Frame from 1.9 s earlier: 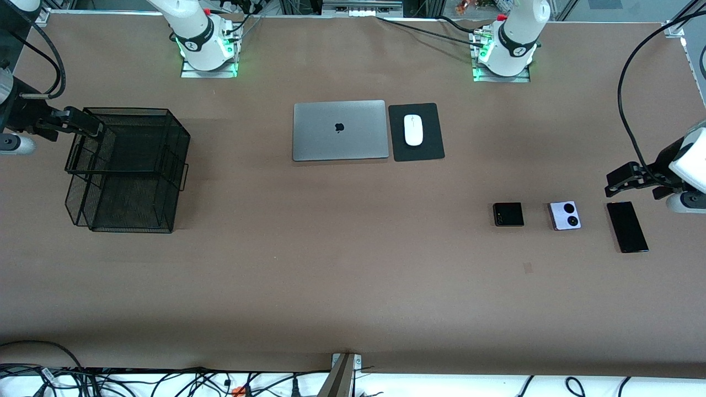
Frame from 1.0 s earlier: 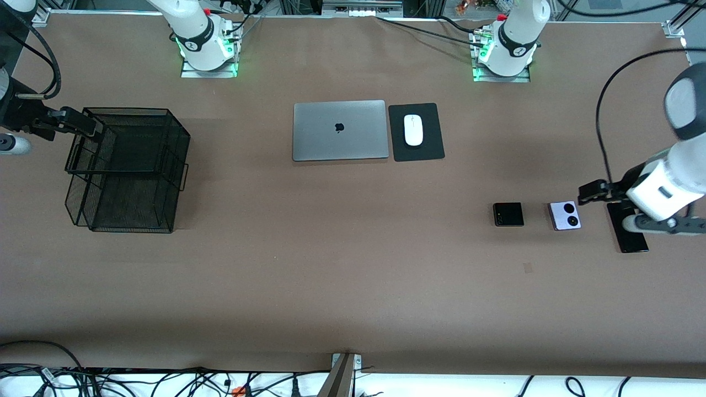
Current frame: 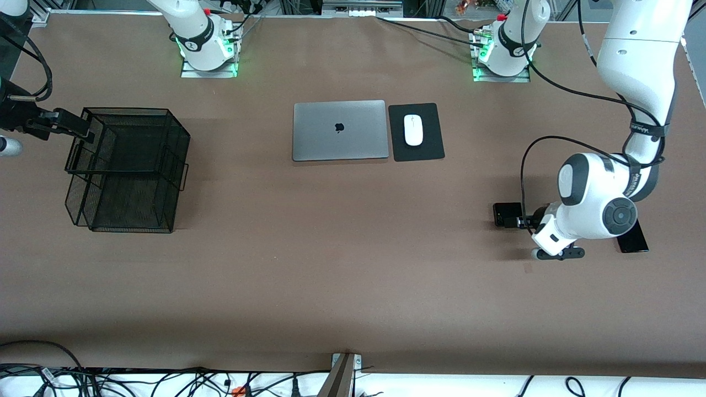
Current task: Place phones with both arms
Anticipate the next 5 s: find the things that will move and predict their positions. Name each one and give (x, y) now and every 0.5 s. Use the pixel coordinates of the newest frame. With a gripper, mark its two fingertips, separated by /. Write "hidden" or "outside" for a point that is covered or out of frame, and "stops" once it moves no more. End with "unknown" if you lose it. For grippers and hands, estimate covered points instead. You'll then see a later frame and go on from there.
small black folded phone: (509, 214) (509, 214) (509, 214) (509, 214) (509, 214) (509, 214) (509, 214) (477, 213) (436, 211) (395, 210) (352, 204)
robot's left gripper: (507, 223)/(535, 222) (496, 217)/(523, 216) (496, 216)/(522, 215) (495, 215)/(522, 214) (495, 215)/(522, 214) (495, 216)/(521, 215) (495, 217)/(520, 216) (496, 220)/(522, 219) (481, 220)/(511, 219) (388, 212)/(418, 208) (341, 211)/(370, 207)

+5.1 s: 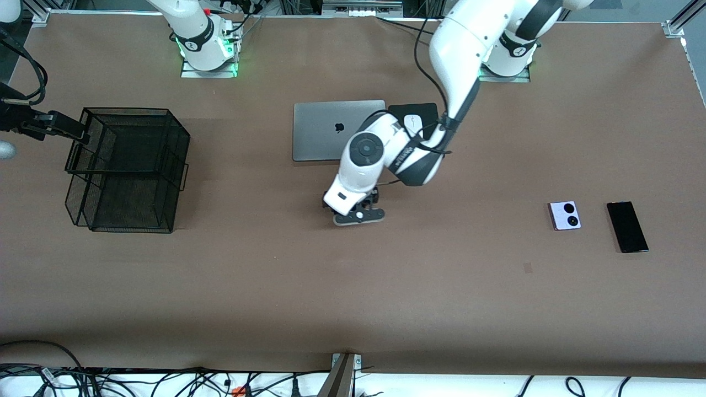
small black folded phone: (341, 202) hidden (332, 208) (338, 216) stops
robot's left gripper: (333, 207)/(361, 204) (322, 205)/(350, 203) (322, 214)/(349, 212) (324, 220)/(353, 218) (339, 234)/(370, 230) (430, 235)/(466, 228) (552, 219)/(589, 217) (587, 227)/(619, 225) (563, 226)/(591, 223) (554, 221)/(581, 218) (551, 219)/(577, 216)
robot's right gripper: (46, 137)/(86, 141) (46, 137)/(86, 141) (50, 140)/(90, 144) (72, 158)/(112, 160) (75, 179)/(114, 183) (118, 182)/(147, 203) (215, 195)/(232, 224) (304, 204)/(309, 233) (333, 201)/(338, 229) (335, 201)/(341, 227) (336, 207)/(340, 224)

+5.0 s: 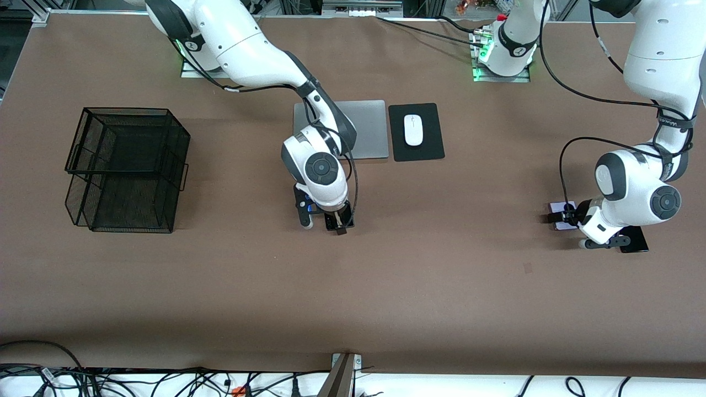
small black folded phone: (338, 216) (338, 216) (338, 216) (314, 218) (283, 219) (201, 216) (113, 189) (109, 175) (110, 162) (110, 149) (110, 149)
lilac folded phone: (565, 215) (565, 215) (575, 218) (546, 225) (510, 230) (412, 228) hidden hidden hidden hidden hidden
robot's left gripper: (550, 219)/(577, 216) (552, 218)/(575, 216) (560, 221)/(584, 219) (542, 230)/(571, 229) (498, 234)/(527, 230) (397, 231)/(426, 227) (336, 215)/(363, 214) (323, 209)/(348, 208) (325, 212)/(349, 209) (327, 218)/(356, 216) (356, 237)/(388, 229)
robot's right gripper: (336, 206)/(340, 225) (331, 206)/(337, 229) (330, 209)/(337, 232) (329, 213)/(336, 234) (270, 208)/(285, 231) (183, 216)/(209, 232) (96, 198)/(127, 205) (78, 153)/(105, 156) (89, 151)/(117, 153) (81, 154)/(113, 155) (118, 177)/(155, 173)

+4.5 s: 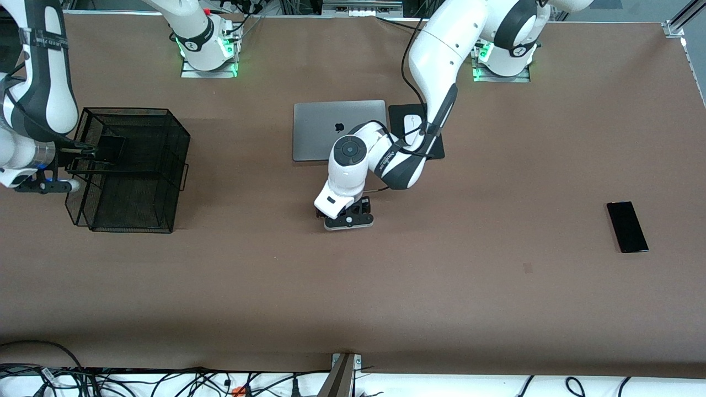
lilac folded phone: hidden hidden hidden (339, 212) (339, 212) (339, 212) hidden (313, 218) (220, 213) (168, 182) (146, 145)
long black smartphone: (628, 227) (628, 227) (628, 227) (628, 227) (628, 227) (628, 227) (628, 227) (628, 227) (626, 228) (582, 230) (512, 233)
robot's left gripper: (327, 219)/(356, 216) (357, 237)/(389, 229) (503, 252)/(538, 241) (648, 237)/(683, 226) (656, 224)/(689, 218) (624, 227)/(654, 221) (617, 227)/(645, 222) (613, 228)/(641, 223) (615, 229)/(638, 225) (600, 234)/(627, 234) (503, 237)/(530, 236)
robot's right gripper: (81, 154)/(113, 155) (119, 177)/(156, 173) (201, 205)/(234, 199) (290, 215)/(321, 212) (319, 218)/(348, 216) (322, 217)/(351, 215) (327, 215)/(352, 211) (295, 224)/(322, 223) (196, 212)/(227, 212) (135, 170)/(164, 173) (129, 130)/(154, 136)

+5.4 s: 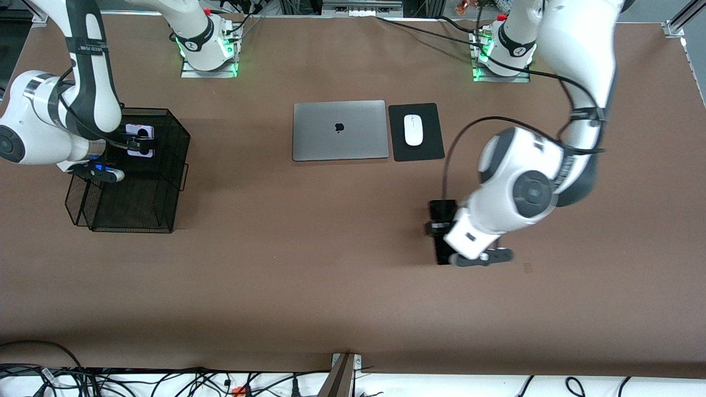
long black smartphone: (447, 232) (369, 224) (349, 221) stops
robot's left gripper: (429, 232)/(456, 229) (352, 225)/(378, 224) (333, 220)/(358, 219) (336, 224)/(359, 220) (336, 232)/(365, 227) (392, 252)/(424, 242) (528, 241)/(567, 236) (630, 217)/(676, 218) (617, 216)/(663, 218) (618, 208)/(665, 210) (612, 208)/(659, 211)
robot's right gripper: (130, 135)/(155, 141) (123, 140)/(152, 146) (106, 155)/(140, 159) (163, 179)/(197, 185) (176, 189)/(209, 195) (201, 196)/(235, 200) (274, 214)/(306, 214) (321, 212)/(351, 206) (336, 221)/(364, 214) stops

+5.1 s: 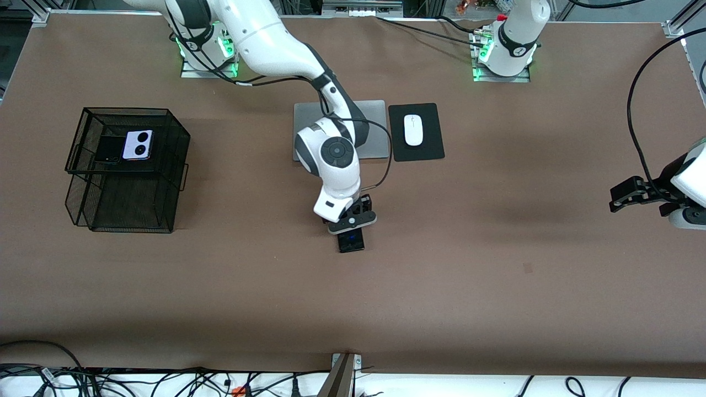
long black smartphone: (350, 226) (272, 233) (194, 239) (118, 228) (117, 214) (116, 204) (118, 202) stops
robot's right gripper: (334, 224)/(358, 217) (263, 232)/(291, 229) (179, 233)/(209, 230) (100, 225)/(132, 220) (100, 212)/(129, 208) (103, 200)/(131, 197) (97, 196)/(130, 192) (77, 189)/(113, 185) (64, 162)/(103, 162) (54, 134)/(96, 135) (50, 134)/(92, 136)

